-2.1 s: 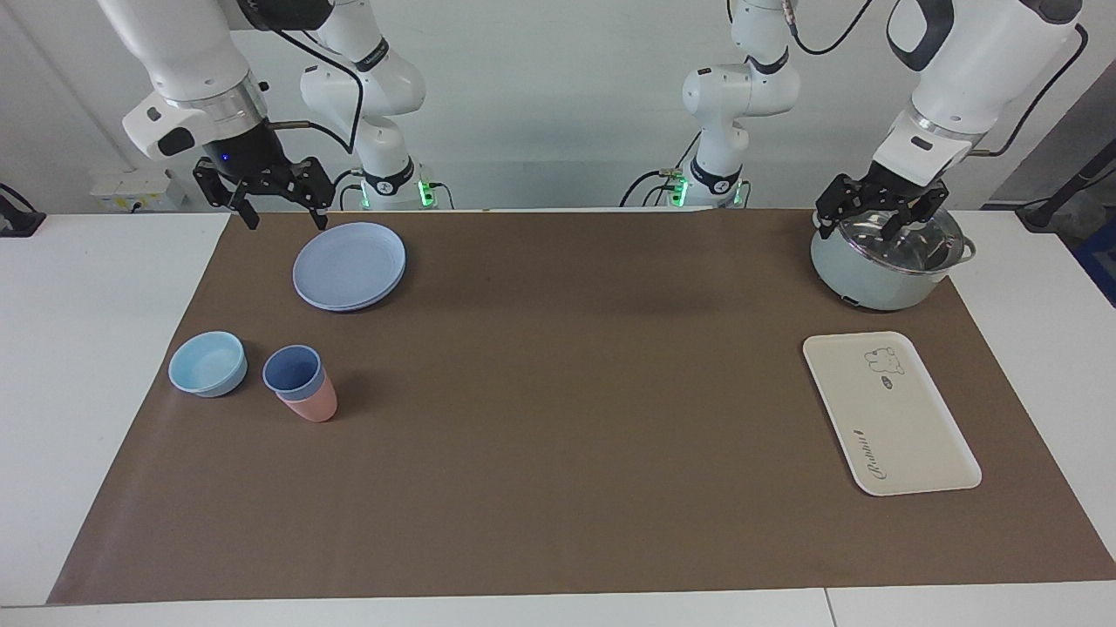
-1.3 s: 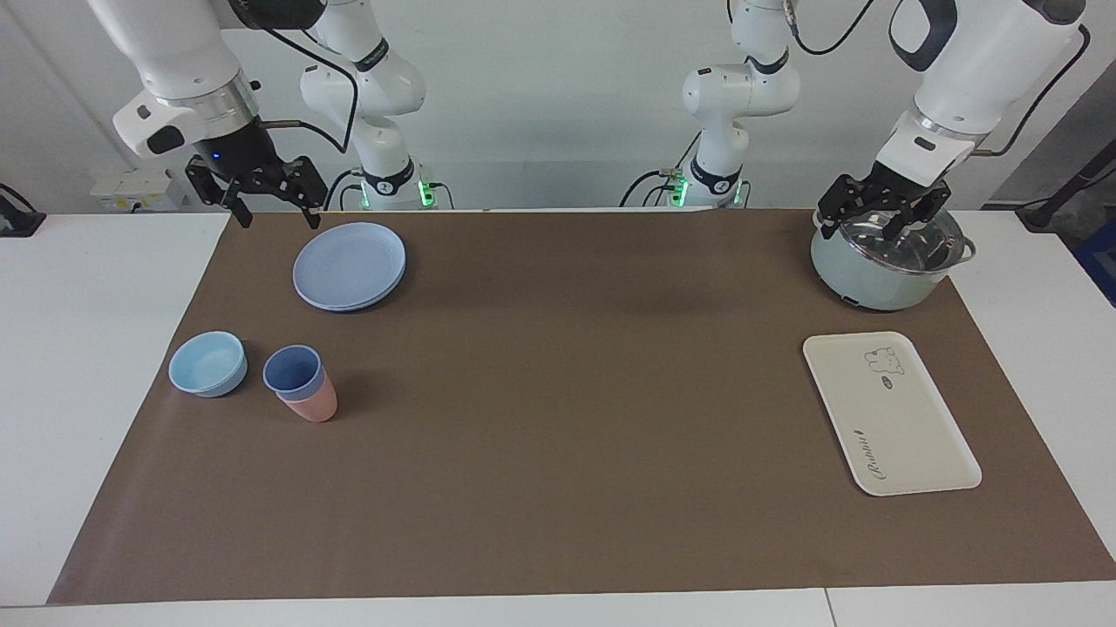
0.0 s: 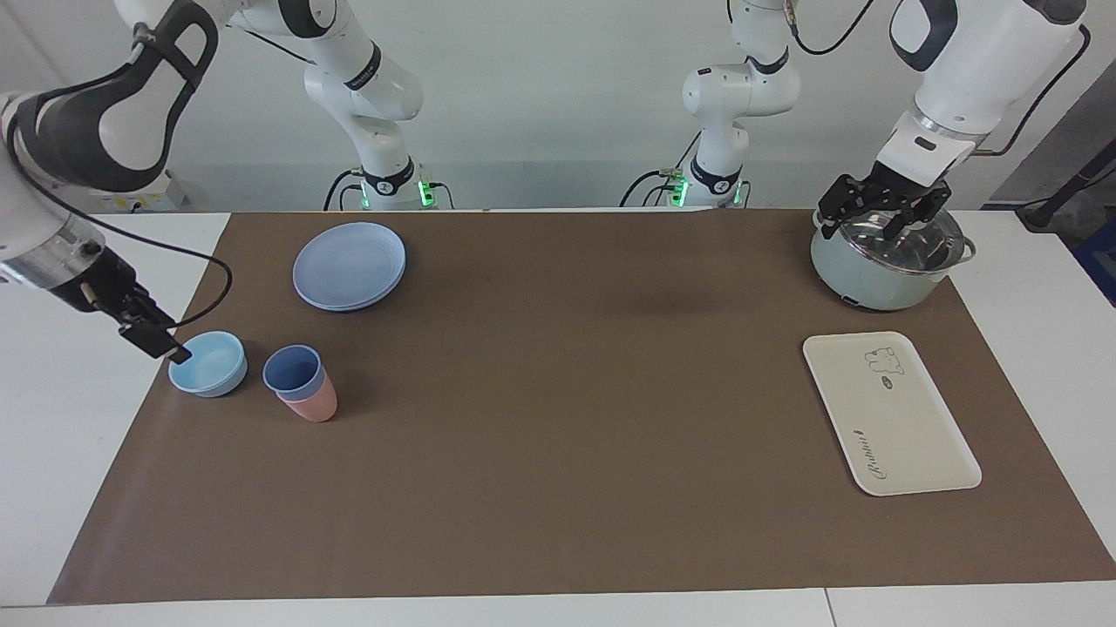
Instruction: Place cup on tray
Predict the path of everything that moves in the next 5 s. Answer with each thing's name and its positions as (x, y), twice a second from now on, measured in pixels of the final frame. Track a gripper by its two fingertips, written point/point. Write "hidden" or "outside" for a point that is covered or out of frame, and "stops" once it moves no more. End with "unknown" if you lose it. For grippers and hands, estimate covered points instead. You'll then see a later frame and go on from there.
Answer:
blue cup: (300, 378) (300, 378) (300, 378) (301, 378) (303, 377) (307, 377) (323, 375) (380, 356) (472, 324) (541, 298) (544, 297)
pink cup: (305, 390) (305, 390) (305, 390) (306, 390) (309, 390) (313, 389) (329, 388) (382, 371) (470, 343) (536, 319) (537, 318)
robot's left gripper: (830, 234)/(887, 236) (830, 234)/(887, 236) (830, 234)/(887, 236) (830, 234)/(887, 236) (830, 234)/(887, 236) (830, 234)/(887, 236) (829, 234)/(886, 235) (807, 228)/(864, 232) (786, 248)/(834, 245) (641, 248)/(677, 243) (583, 261)/(614, 258)
robot's right gripper: (169, 327)/(184, 358) (210, 376)/(211, 412) (248, 396)/(245, 431) (289, 399)/(285, 434) (314, 390)/(309, 425) (326, 386)/(319, 420) (337, 386)/(330, 420) (389, 369)/(382, 405) (469, 339)/(466, 375) (534, 314)/(537, 347) (537, 311)/(540, 345)

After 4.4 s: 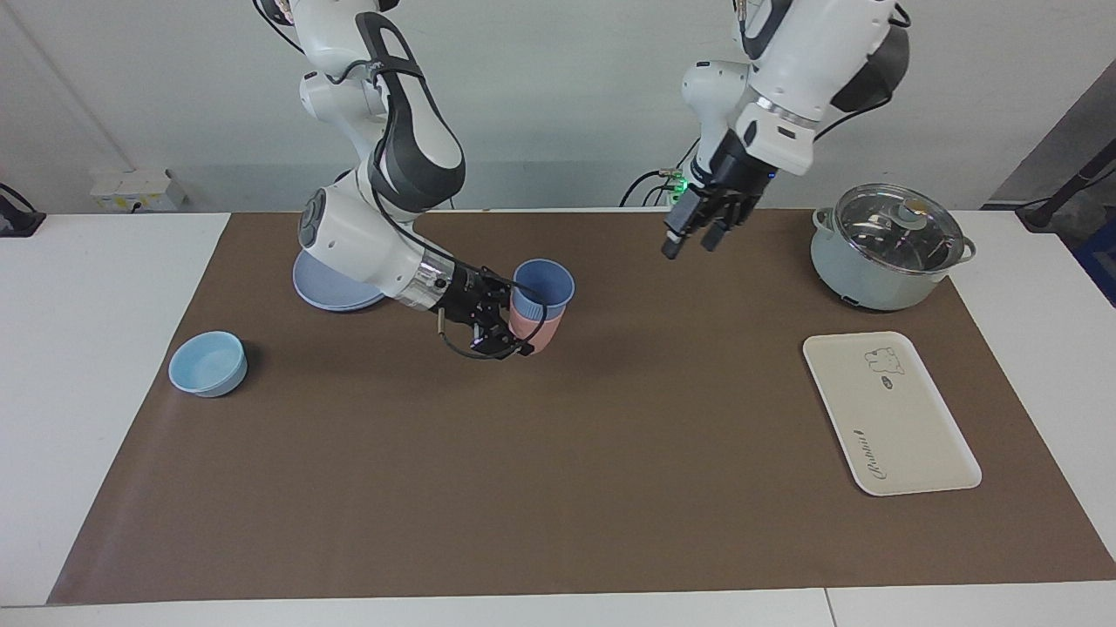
blue cup: (541, 298) (544, 297) (546, 297) (549, 296) (569, 275) (647, 281) (776, 313) (879, 354) (884, 366) stops
pink cup: (535, 319) (537, 318) (539, 318) (541, 317) (541, 316) (510, 328) (446, 352) (371, 375) (341, 380) (330, 381) (321, 382)
robot's left gripper: (670, 253)/(706, 247) (587, 258)/(617, 256) (571, 285)/(601, 282) (573, 293)/(579, 292) (585, 267)/(588, 267) (652, 257)/(654, 256) (800, 303)/(802, 302) (906, 347)/(908, 346) (906, 362)/(914, 359) (890, 336)/(935, 333) (795, 294)/(850, 299)
robot's right gripper: (528, 317)/(530, 350) (537, 311)/(540, 345) (537, 311)/(540, 344) (533, 316)/(535, 349) (534, 316)/(535, 350) (524, 322)/(522, 357) (453, 348)/(441, 385) (384, 371)/(371, 406) (357, 378)/(344, 411) (346, 379)/(334, 411) (336, 381)/(323, 413)

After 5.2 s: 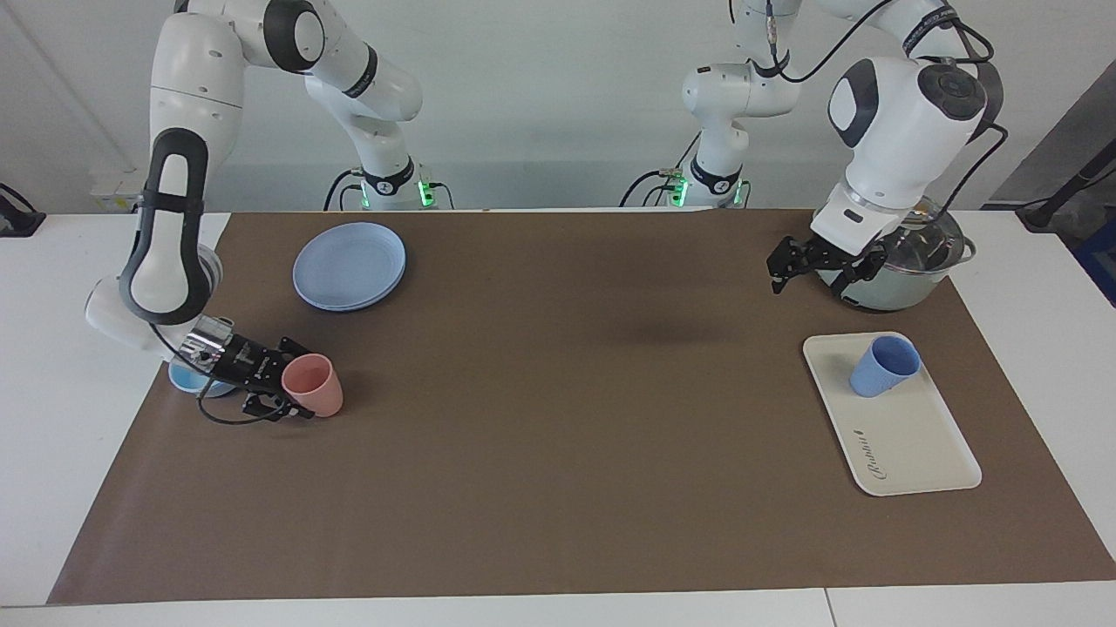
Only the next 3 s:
robot's left gripper: (779, 289)/(834, 292) (807, 231)/(864, 234) (824, 237)/(881, 241) (829, 230)/(887, 233) stops
robot's right gripper: (329, 383)/(314, 415) (315, 377)/(296, 417) (255, 351)/(249, 386) (247, 303)/(275, 326) (312, 287)/(364, 294) (292, 269)/(351, 273) (267, 248)/(328, 252)

